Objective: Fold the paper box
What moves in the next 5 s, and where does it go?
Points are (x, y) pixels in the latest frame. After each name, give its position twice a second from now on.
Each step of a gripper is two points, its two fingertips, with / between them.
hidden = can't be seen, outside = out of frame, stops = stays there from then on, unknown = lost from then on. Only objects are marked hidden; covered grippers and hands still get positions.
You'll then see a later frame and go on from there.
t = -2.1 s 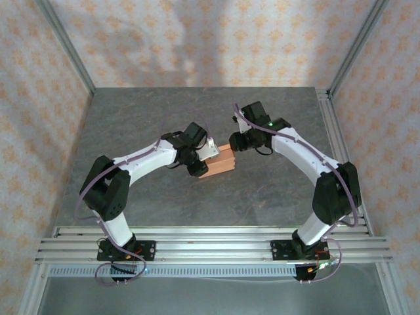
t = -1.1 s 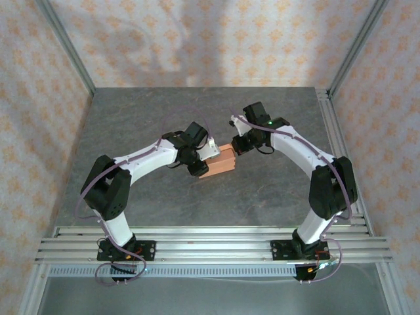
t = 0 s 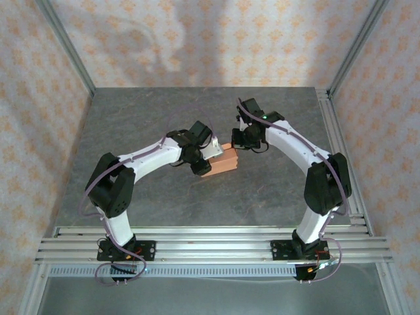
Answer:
robot's left gripper: (202, 162)/(206, 169) (203, 162)/(207, 169) (203, 162)/(207, 169) (203, 161)/(207, 168) (203, 161)/(207, 168) (201, 154)/(211, 168) (190, 145)/(205, 158) (189, 152)/(196, 157) (195, 153)/(196, 154) (196, 153)/(197, 153) (200, 152)/(200, 152)

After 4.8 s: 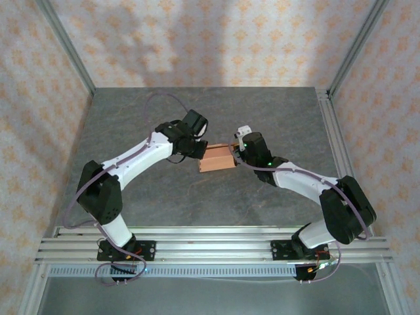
robot's right gripper: (237, 146)/(237, 146) (238, 147)/(238, 147) (239, 147)/(239, 147) (240, 146)/(240, 146) (239, 146)/(239, 145) (238, 145)/(238, 145) (236, 144)/(236, 144) (235, 144)/(236, 144) (230, 141)/(244, 137) (230, 116)/(243, 118) (232, 131)/(242, 133)

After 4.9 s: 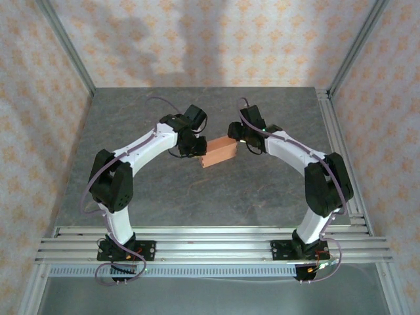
robot's left gripper: (200, 154)/(202, 154) (197, 153)/(207, 152) (196, 145)/(206, 141) (198, 150)/(202, 148) (199, 149)/(203, 147) (199, 150)/(205, 148) (203, 151)/(206, 150) stops
robot's right gripper: (232, 131)/(242, 133) (232, 131)/(241, 133) (231, 132)/(240, 134) (230, 133)/(239, 135) (227, 136)/(235, 138) (231, 136)/(236, 137) (233, 135)/(238, 137) (237, 133)/(245, 137) (237, 134)/(244, 138) (239, 135)/(239, 135) (238, 136)/(240, 137)

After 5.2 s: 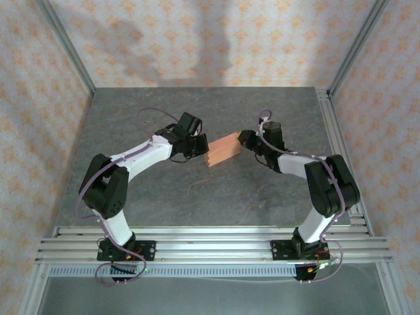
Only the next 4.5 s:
salmon paper box: (222, 150) (222, 150) (222, 150) (221, 150) (220, 150) (219, 148) (218, 144) stops
robot's left gripper: (205, 151)/(206, 150) (205, 151)/(207, 150) (198, 152)/(209, 149) (200, 127)/(220, 136) (215, 138)/(225, 152) (217, 146)/(219, 152) (216, 136)/(217, 147) (208, 139)/(214, 161) (158, 136)/(180, 145) (124, 154)/(148, 152)
robot's right gripper: (239, 135)/(240, 136) (238, 135)/(240, 136) (237, 130)/(247, 135) (252, 124)/(264, 132) (255, 129)/(268, 136) (255, 131)/(268, 138) (254, 134)/(267, 141) (254, 133)/(271, 142) (279, 128)/(302, 132) (285, 149)/(306, 154)

